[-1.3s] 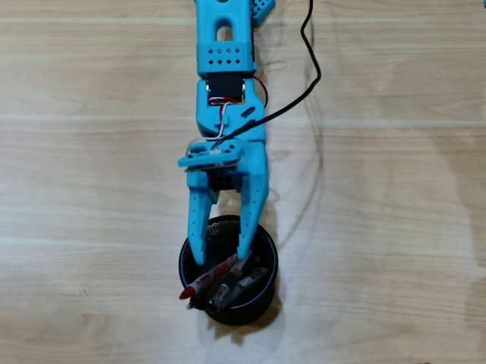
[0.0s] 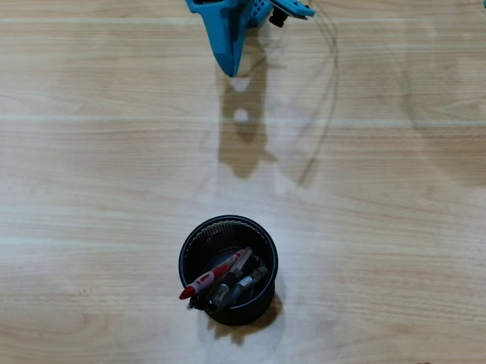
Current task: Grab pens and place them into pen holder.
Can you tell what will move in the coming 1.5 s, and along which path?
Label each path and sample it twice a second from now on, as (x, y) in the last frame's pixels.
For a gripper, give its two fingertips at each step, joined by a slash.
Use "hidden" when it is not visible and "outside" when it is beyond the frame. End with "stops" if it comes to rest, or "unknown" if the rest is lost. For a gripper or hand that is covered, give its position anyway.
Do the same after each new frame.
blue robot gripper: (231, 76)/(233, 75) (233, 92)/(236, 91) (234, 90)/(236, 89) (235, 87)/(236, 87)

